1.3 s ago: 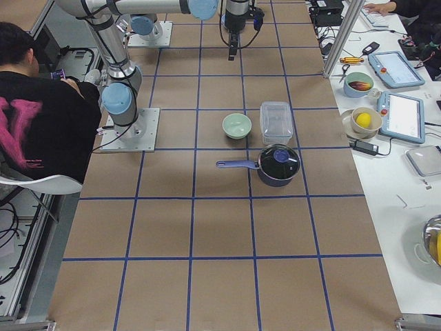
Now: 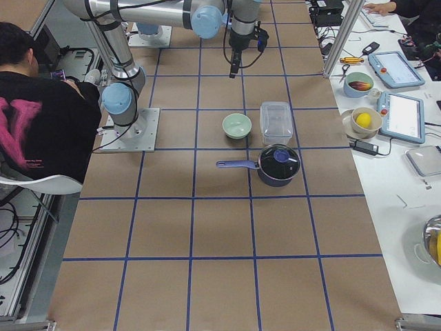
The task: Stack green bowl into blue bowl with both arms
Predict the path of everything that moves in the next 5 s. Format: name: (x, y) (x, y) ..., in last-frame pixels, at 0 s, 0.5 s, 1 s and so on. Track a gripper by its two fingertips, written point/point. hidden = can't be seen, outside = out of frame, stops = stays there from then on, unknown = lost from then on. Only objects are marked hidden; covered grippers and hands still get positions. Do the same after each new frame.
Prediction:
green bowl: (236, 126) (236, 126) (236, 126) (236, 126) (237, 125) (238, 122) (240, 115) (243, 102) (245, 89) (247, 77) (248, 70)
blue bowl: hidden hidden (233, 22) (237, 25) (241, 33) (246, 52) (249, 63) hidden hidden hidden hidden
left gripper: (232, 78)/(234, 74) (237, 112)/(238, 107) (240, 136)/(242, 132) (240, 139)/(241, 135) (240, 139)/(241, 136) (240, 135)/(241, 132) (242, 130)/(243, 127) (243, 116)/(244, 113) (245, 102)/(245, 99) (246, 89)/(247, 86) (247, 79)/(248, 77)
right gripper: outside outside (233, 31)/(233, 28) (237, 33)/(237, 30) (241, 41)/(241, 38) (246, 59)/(246, 57) (249, 71)/(249, 68) outside outside outside outside

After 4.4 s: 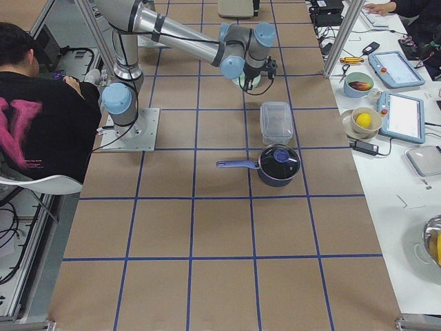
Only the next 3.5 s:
green bowl: (247, 78) (248, 71) (249, 65) (249, 67) stops
left gripper: (246, 90)/(247, 88) (247, 81)/(248, 78) (248, 71)/(249, 69) (249, 72)/(250, 69) (250, 73)/(252, 70) (242, 69)/(244, 66) (234, 66)/(236, 62) (227, 63)/(229, 59)

